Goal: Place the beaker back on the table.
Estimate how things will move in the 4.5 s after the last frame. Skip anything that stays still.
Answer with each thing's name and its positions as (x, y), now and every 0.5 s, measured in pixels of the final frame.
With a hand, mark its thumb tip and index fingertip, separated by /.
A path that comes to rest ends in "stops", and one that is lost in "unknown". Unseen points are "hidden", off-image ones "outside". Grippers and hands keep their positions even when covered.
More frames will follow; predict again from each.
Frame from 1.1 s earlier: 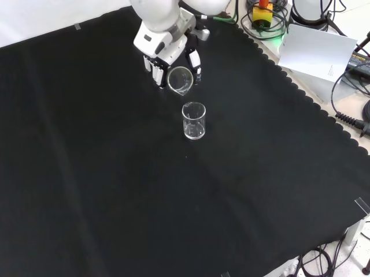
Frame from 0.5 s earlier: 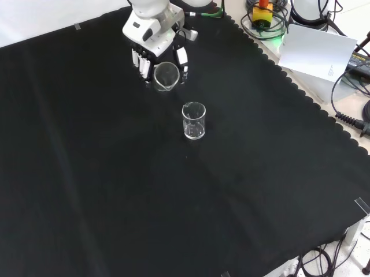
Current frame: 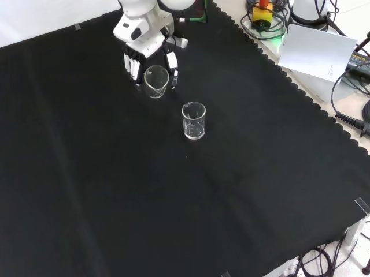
clear glass beaker with spout: (156, 81) (155, 93) (156, 100) (156, 106) (153, 110) (151, 113) stops
robot hand: (173, 88)/(140, 89) (171, 98)/(140, 102) (173, 103)/(143, 108) (172, 109)/(143, 114) (169, 113)/(141, 118) (167, 115)/(139, 120) (169, 115)/(140, 120) (168, 115)/(140, 121) (166, 110)/(134, 117) (165, 105)/(129, 113)

